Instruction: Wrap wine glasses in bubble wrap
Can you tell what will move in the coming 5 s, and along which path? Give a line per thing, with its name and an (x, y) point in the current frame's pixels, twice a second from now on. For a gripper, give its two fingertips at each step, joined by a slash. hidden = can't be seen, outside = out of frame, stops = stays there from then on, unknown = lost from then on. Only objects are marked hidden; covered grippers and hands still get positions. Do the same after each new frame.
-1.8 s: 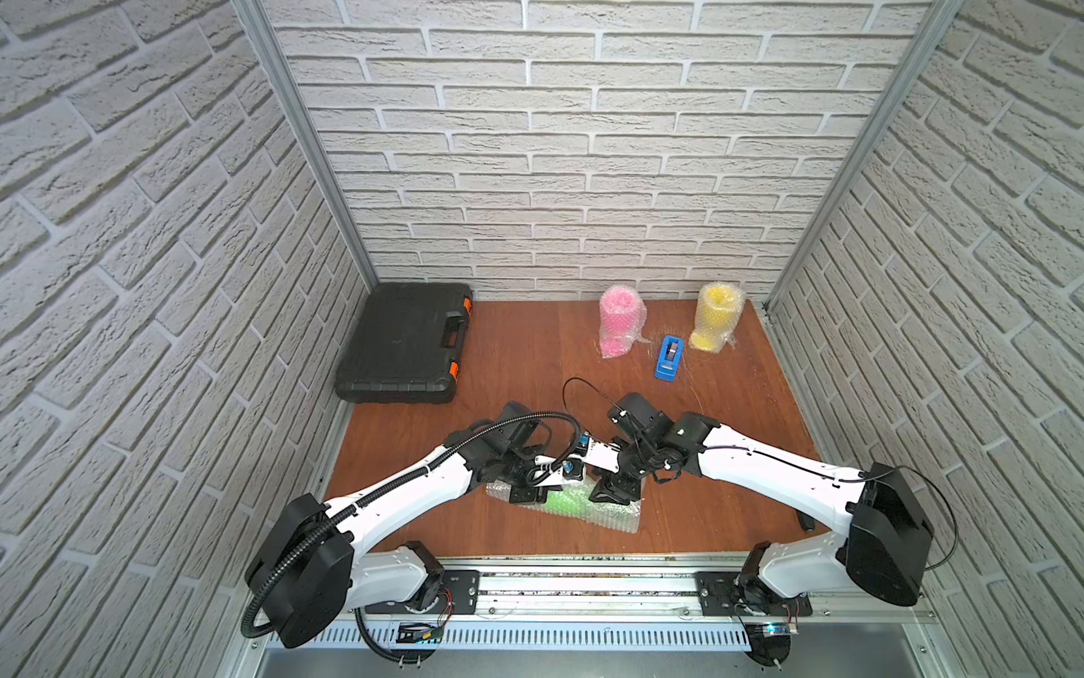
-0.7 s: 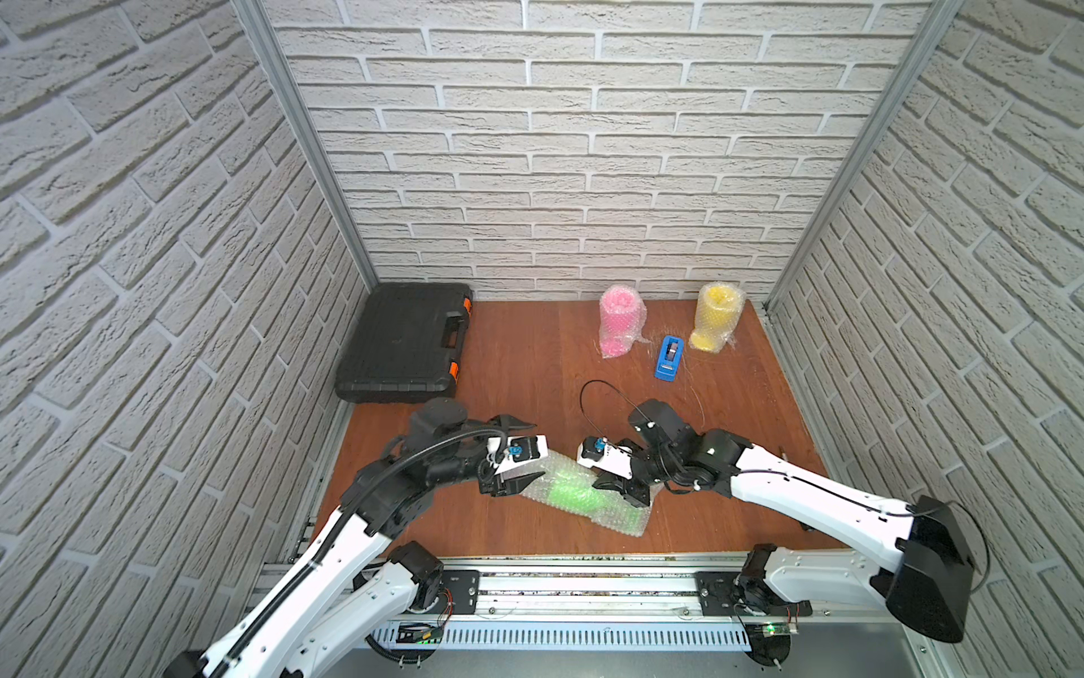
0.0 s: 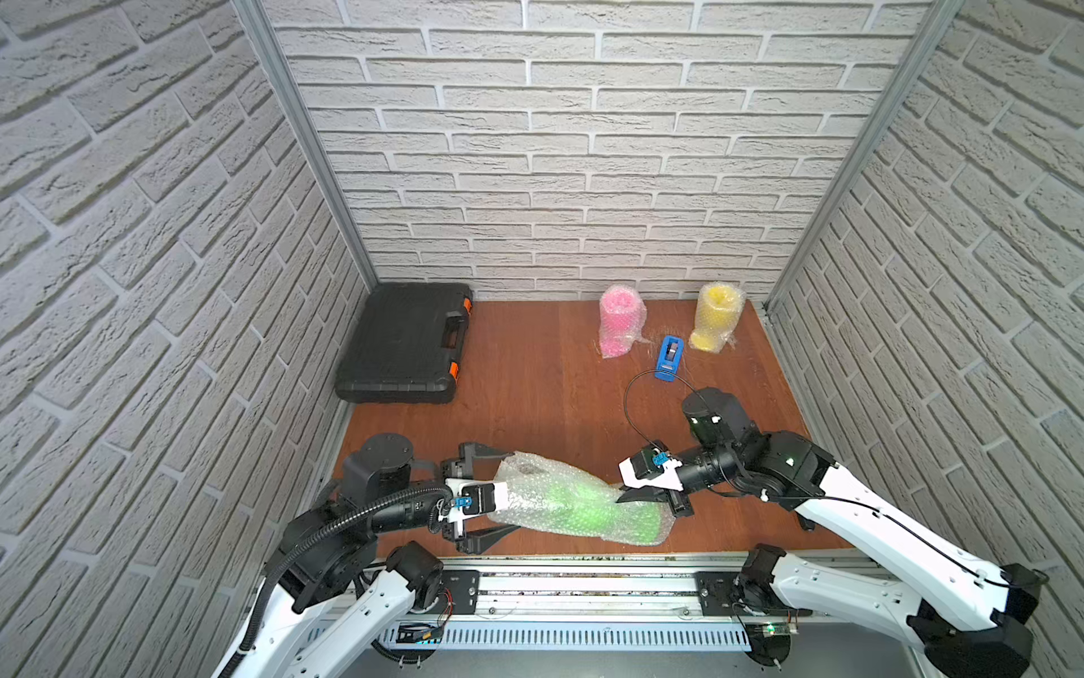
green wine glass in bubble wrap: (581, 503) (586, 515) (577, 497) (570, 489) (564, 482) stops
robot's left gripper: (515, 455)/(520, 520) (539, 455)/(536, 507) (540, 469)/(540, 470) (547, 460)/(547, 461) (572, 471)/(572, 473) (561, 453)/(564, 476) (571, 417)/(573, 457) (583, 441)/(581, 456) (565, 466)/(565, 467) (569, 471)/(569, 472) (574, 470)/(574, 478)
robot's right gripper: (615, 499)/(614, 498) (611, 508)/(610, 507) (582, 495)/(581, 494) (569, 486)/(569, 485) (578, 485)/(578, 484) (580, 478)/(580, 477) (581, 478)/(581, 478) (580, 479)/(580, 478) (585, 493)/(590, 470) (583, 497)/(588, 474) (584, 482)/(584, 481)

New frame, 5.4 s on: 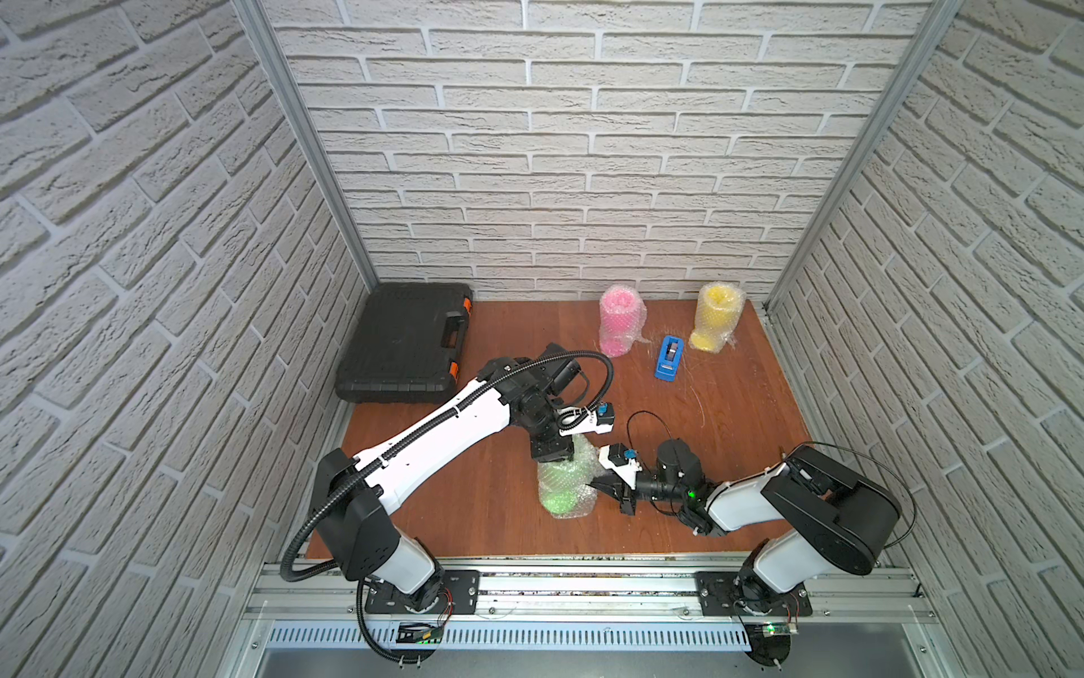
robot's left gripper: (567, 440)/(570, 461) (566, 446)/(567, 454) (574, 464)/(576, 470) (577, 423)/(582, 443) (567, 476)/(572, 494) (571, 468)/(577, 487) (550, 419)/(561, 434) (533, 448)/(551, 455) (532, 433)/(553, 443) (557, 451)/(577, 463) (561, 474)/(562, 474)

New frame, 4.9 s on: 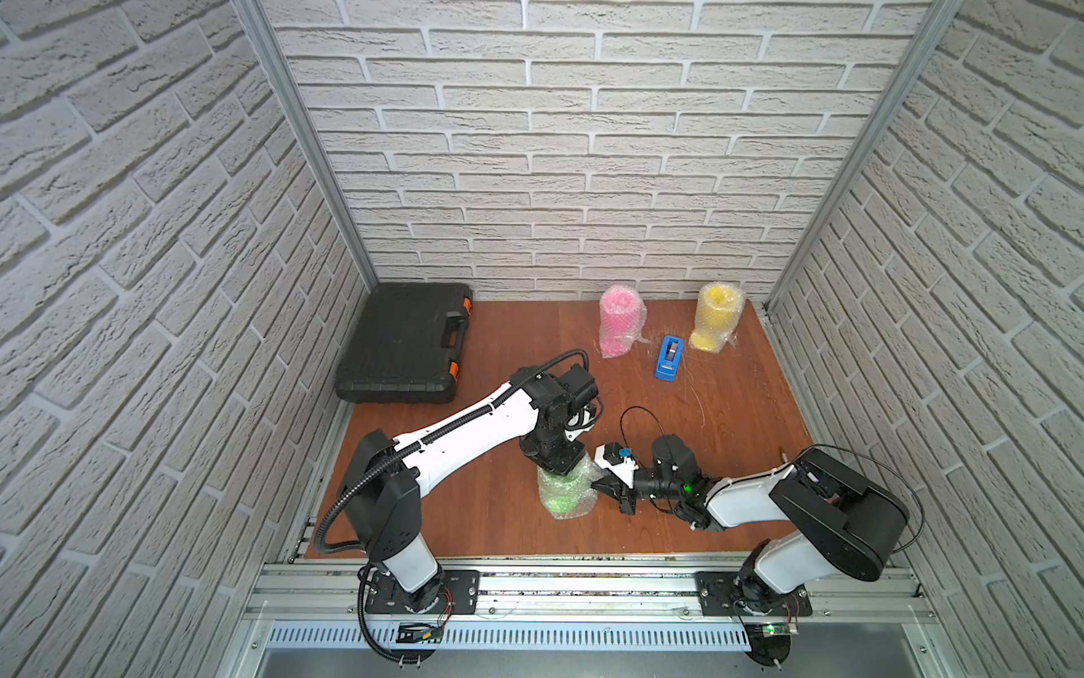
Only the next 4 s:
green wine glass in bubble wrap: (567, 480) (567, 480) (567, 478) (560, 462) (554, 444) (551, 387) (550, 351) stops
robot's left gripper: (560, 473)/(561, 473) (563, 472)/(567, 475) (548, 422)/(568, 434) (537, 456)/(547, 460) (524, 420)/(526, 420) (520, 349)/(521, 349) (511, 323)/(543, 332) (455, 339)/(498, 350) (414, 426)/(455, 427)
robot's right gripper: (585, 483)/(585, 483) (585, 482)/(585, 482) (585, 482)/(585, 482) (585, 482)/(585, 482) (597, 480)/(606, 452) (615, 472)/(630, 445) (619, 463)/(637, 436) (674, 401)/(716, 392) (684, 397)/(723, 394)

